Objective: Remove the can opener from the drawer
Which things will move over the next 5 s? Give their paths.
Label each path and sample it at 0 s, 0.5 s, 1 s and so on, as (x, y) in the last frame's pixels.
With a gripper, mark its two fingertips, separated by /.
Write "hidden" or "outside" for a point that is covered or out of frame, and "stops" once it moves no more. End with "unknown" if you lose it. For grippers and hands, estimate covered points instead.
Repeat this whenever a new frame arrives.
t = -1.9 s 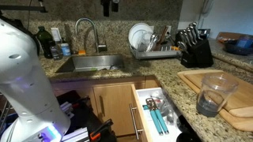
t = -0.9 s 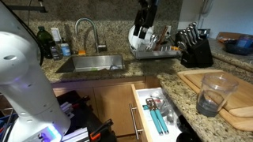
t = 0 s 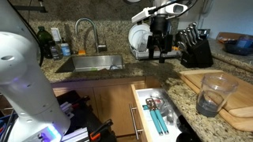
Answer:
gripper: (163, 63)/(152, 59) (168, 76)/(160, 72) (170, 81)/(161, 78) (173, 96)/(161, 94) (164, 105)/(151, 103) (160, 109)/(148, 107) (157, 110)/(144, 106) (155, 107)/(141, 103) (167, 102)/(150, 101) (167, 102)/(148, 103) (167, 99)/(147, 102)

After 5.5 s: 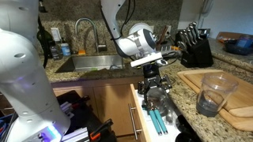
gripper: (167, 99)/(147, 102) (167, 99)/(147, 102) (168, 99)/(149, 103) (169, 102)/(151, 107) (159, 101)/(143, 106) (152, 100)/(137, 105) (154, 97)/(139, 101) (154, 98)/(139, 101) (155, 96)/(140, 99) (157, 96)/(141, 99) (157, 96)/(142, 98)

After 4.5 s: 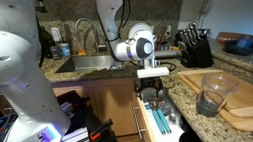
gripper: (156, 96)/(141, 99) (157, 96)/(142, 98) (157, 97)/(142, 99) (153, 97)/(140, 100) (148, 102)/(135, 101) (149, 100)/(137, 100) (153, 98)/(140, 99) (153, 101)/(140, 102) (154, 102)/(141, 103) (155, 103)/(142, 104) (154, 102)/(141, 103)

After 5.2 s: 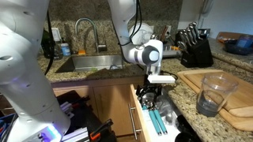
can opener with teal handles: (155, 116) (154, 116) (154, 118) (153, 120) (151, 123) stops
gripper: (154, 102)/(141, 103) (153, 102)/(141, 103) (152, 104)/(145, 104) (151, 104)/(147, 104) (148, 105)/(147, 105) (154, 103)/(147, 103) (157, 100)/(147, 101) (157, 102)/(144, 101) (154, 106)/(141, 105) (153, 107)/(140, 106) (149, 109)/(143, 108)

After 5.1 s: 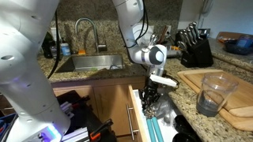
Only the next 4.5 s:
can opener with teal handles: (153, 124) (154, 123) (162, 108) (164, 87) (169, 64) (174, 53) (177, 52) (183, 53) (192, 54) (191, 60)
gripper: (148, 109)/(144, 108) (147, 108)/(147, 108) (155, 95)/(155, 95) (156, 71)/(156, 71) (162, 47)/(162, 48) (157, 45)/(156, 46) (160, 45)/(160, 45) (178, 46)/(178, 46) (183, 46)/(183, 46) (183, 48)/(183, 48)

